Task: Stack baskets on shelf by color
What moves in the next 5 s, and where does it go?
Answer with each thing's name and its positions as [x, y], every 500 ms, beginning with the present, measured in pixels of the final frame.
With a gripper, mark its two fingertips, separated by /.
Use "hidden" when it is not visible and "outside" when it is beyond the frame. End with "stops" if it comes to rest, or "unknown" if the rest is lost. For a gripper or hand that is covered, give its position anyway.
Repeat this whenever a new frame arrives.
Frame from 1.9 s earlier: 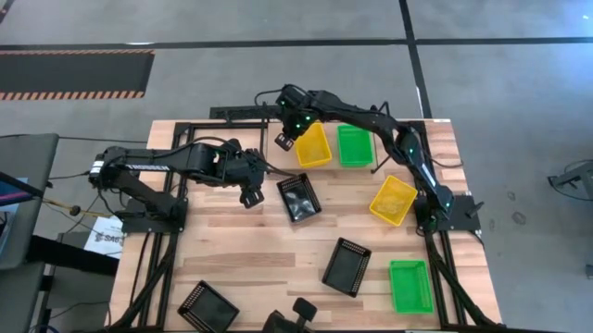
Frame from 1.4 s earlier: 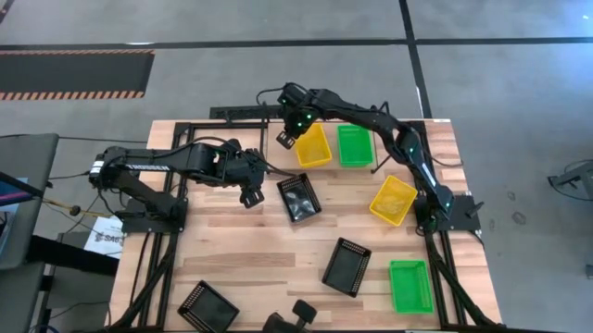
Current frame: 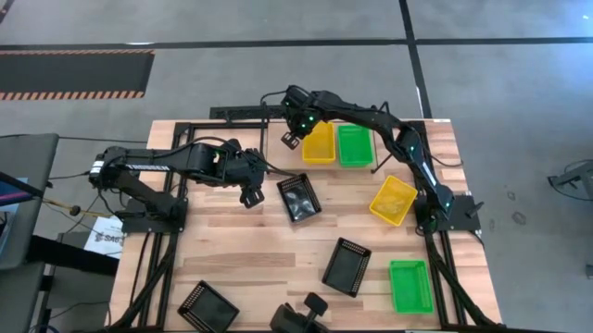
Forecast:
black plastic basket: [299, 197] [299, 197] [299, 197] [299, 197] [299, 197] [299, 197] [296, 197] [296, 179] [290, 163] [282, 149] [282, 144]
robot's left gripper: [253, 166]/[260, 180] [253, 162]/[259, 176] [277, 172]/[279, 187] [283, 191]/[280, 206] [294, 206]/[285, 216] [294, 197]/[287, 206] [289, 207]/[289, 208] [298, 199]/[298, 199] [293, 175]/[293, 175] [294, 153]/[294, 153] [292, 140]/[292, 140]
robot's right gripper: [293, 136]/[293, 136] [282, 127]/[282, 127] [317, 106]/[317, 106] [333, 128]/[333, 127] [366, 150]/[365, 149] [403, 155]/[402, 154] [403, 154]/[402, 153] [402, 155]/[402, 154] [402, 156]/[401, 155] [417, 149]/[417, 148] [437, 140]/[436, 139]

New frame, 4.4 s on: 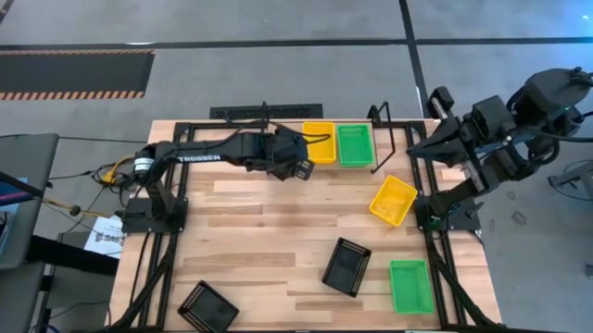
robot's left gripper: [295, 157]/[295, 157] [293, 139]/[293, 139] [294, 148]/[294, 148] [295, 141]/[295, 141] [295, 141]/[295, 141] [296, 138]/[303, 140] [312, 123]/[320, 130] [258, 133]/[267, 143] [229, 203]/[235, 215] [220, 283]/[221, 294] [220, 284]/[217, 296]
robot's right gripper: [410, 153]/[410, 152] [435, 140]/[435, 139] [437, 143]/[437, 142] [435, 144]/[435, 144] [435, 144]/[435, 143] [435, 144]/[435, 144] [417, 154]/[417, 153] [384, 159]/[384, 159] [360, 160]/[360, 160] stops

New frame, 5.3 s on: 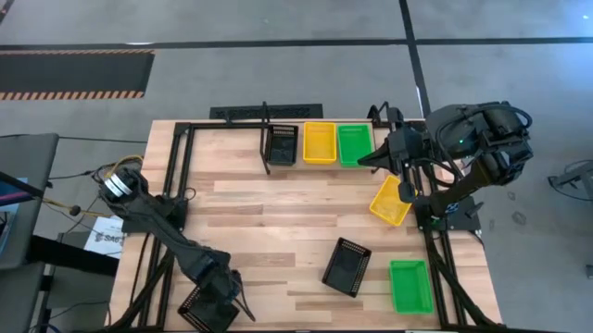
black plastic basket: [208, 309] [236, 283] [262, 251] [288, 214] [313, 177] [308, 163] [302, 149] [296, 135] [291, 135] stops
robot's left gripper: [216, 287]/[212, 298] [221, 277]/[221, 278] [271, 240]/[271, 240] [296, 226]/[296, 226] [295, 174]/[295, 174] [276, 142]/[276, 142] [289, 131]/[289, 131] [282, 143]/[282, 143] [272, 142]/[272, 142] stops
robot's right gripper: [359, 164]/[359, 163] [359, 164]/[359, 163] [358, 163]/[358, 163] [358, 164]/[358, 163] [359, 163]/[359, 163] [366, 152]/[366, 151] [376, 147]/[376, 146] [382, 149]/[382, 148] stops

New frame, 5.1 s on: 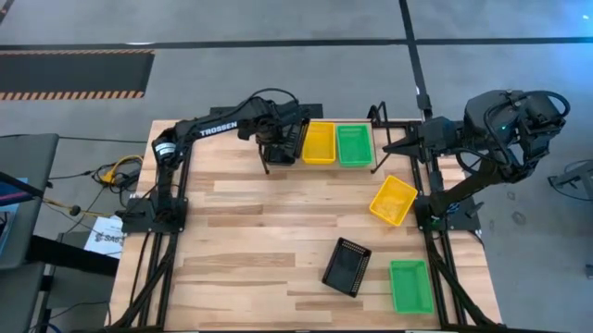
robot's right gripper: [384, 151]/[384, 150] [384, 151]/[384, 151] [384, 152]/[384, 151] [384, 152]/[384, 151] [384, 152]/[384, 151] [385, 159]/[385, 159] [387, 164]/[386, 163] stops

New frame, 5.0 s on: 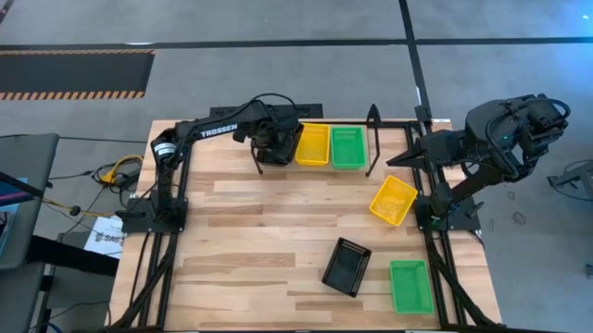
robot's left gripper: [264, 146]/[264, 146] [261, 144]/[265, 146] [258, 138]/[264, 140] [270, 122]/[277, 124] [274, 152]/[274, 153] [295, 162]/[295, 162] [315, 200]/[315, 201] [297, 188]/[297, 188] [231, 138]/[231, 138] [215, 135]/[215, 135] [224, 128]/[224, 128]
robot's right gripper: [388, 165]/[388, 164] [388, 165]/[388, 164] [388, 166]/[388, 165] [388, 166]/[388, 165] [392, 169]/[392, 168] [372, 168]/[371, 167] [374, 175]/[374, 174] [367, 174]/[367, 173] [361, 189]/[361, 188] [380, 234]/[383, 233] [385, 294]/[389, 294]

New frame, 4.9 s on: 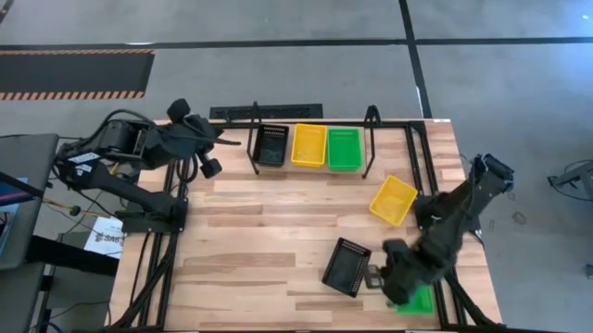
green plastic basket: [410, 286] [410, 286] [410, 286] [410, 286] [406, 283] [401, 280] [384, 237] [360, 166] [349, 140] [344, 142] [343, 147]
robot's left gripper: [222, 131]/[223, 131] [226, 125]/[227, 125] [235, 132]/[235, 132] [237, 133]/[237, 133] [235, 131]/[235, 131] [235, 131]/[235, 131] [234, 132]/[234, 132] [235, 139]/[235, 139] stops
robot's right gripper: [386, 285]/[389, 285] [391, 299]/[396, 298] [392, 299]/[406, 298] [381, 290]/[397, 289] [385, 292]/[395, 291] [388, 293]/[388, 292] [377, 248]/[377, 248] [345, 154]/[345, 154] [331, 122]/[331, 121] [329, 143]/[329, 143] [339, 148]/[339, 148]

